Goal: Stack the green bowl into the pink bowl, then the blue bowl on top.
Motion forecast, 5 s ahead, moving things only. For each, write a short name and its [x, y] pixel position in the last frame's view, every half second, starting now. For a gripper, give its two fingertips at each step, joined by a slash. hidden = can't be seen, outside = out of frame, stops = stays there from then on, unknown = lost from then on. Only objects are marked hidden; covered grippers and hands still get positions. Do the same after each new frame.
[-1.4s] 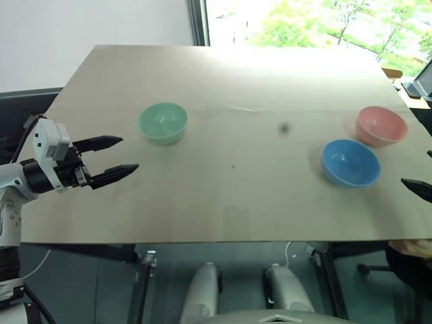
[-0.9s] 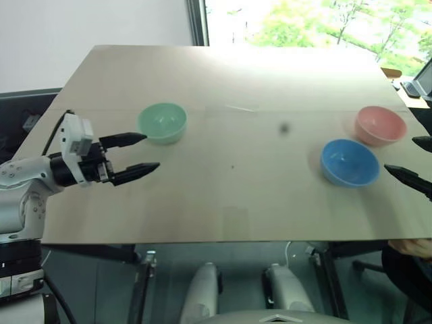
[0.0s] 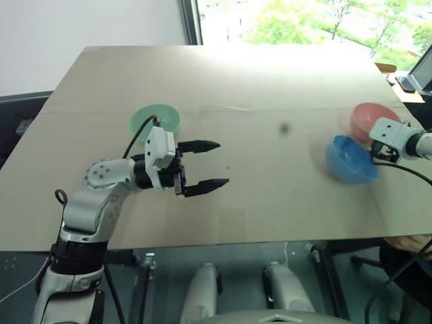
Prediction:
pink bowl: [375, 124] [354, 100] [309, 78] [268, 122] [254, 131] [248, 131] stops
green bowl: [155, 124] [155, 124] [155, 124] [160, 123] [161, 122] [161, 122] [158, 122] [166, 118] [231, 112] [249, 119] [250, 126]
left gripper: [221, 145]/[229, 180] [213, 139]/[226, 170] [198, 142]/[215, 166] [186, 147]/[204, 172] [178, 135]/[198, 157] [170, 121]/[193, 138] [169, 129]/[186, 144] [178, 133]/[187, 141] [234, 131]/[240, 137] [240, 124]/[246, 138] [227, 126]/[235, 154]
right gripper: [372, 134]/[365, 149] [347, 116]/[342, 124] [300, 102]/[296, 107] [262, 140]/[258, 146] [267, 135]/[257, 154] [277, 122]/[261, 155] [274, 120]/[256, 153] [280, 120]/[261, 153] [298, 123]/[276, 154] [325, 148]/[303, 170] [340, 168]/[319, 180]

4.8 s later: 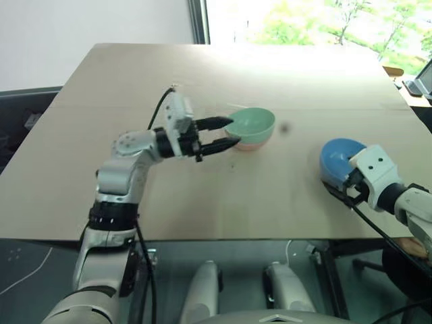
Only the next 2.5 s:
blue bowl: [349, 163] [354, 164] [322, 109] [286, 107] [250, 122] [250, 122]
left gripper: [234, 120]/[241, 139] [227, 131]/[235, 163] [225, 134]/[234, 167] [214, 134]/[226, 165] [200, 134]/[216, 163] [177, 145]/[194, 169]
right gripper: [342, 166]/[321, 181] [337, 172]/[323, 178] [306, 125]/[295, 130] [274, 103]/[263, 120] [243, 92]/[232, 122] [321, 137]/[302, 163]

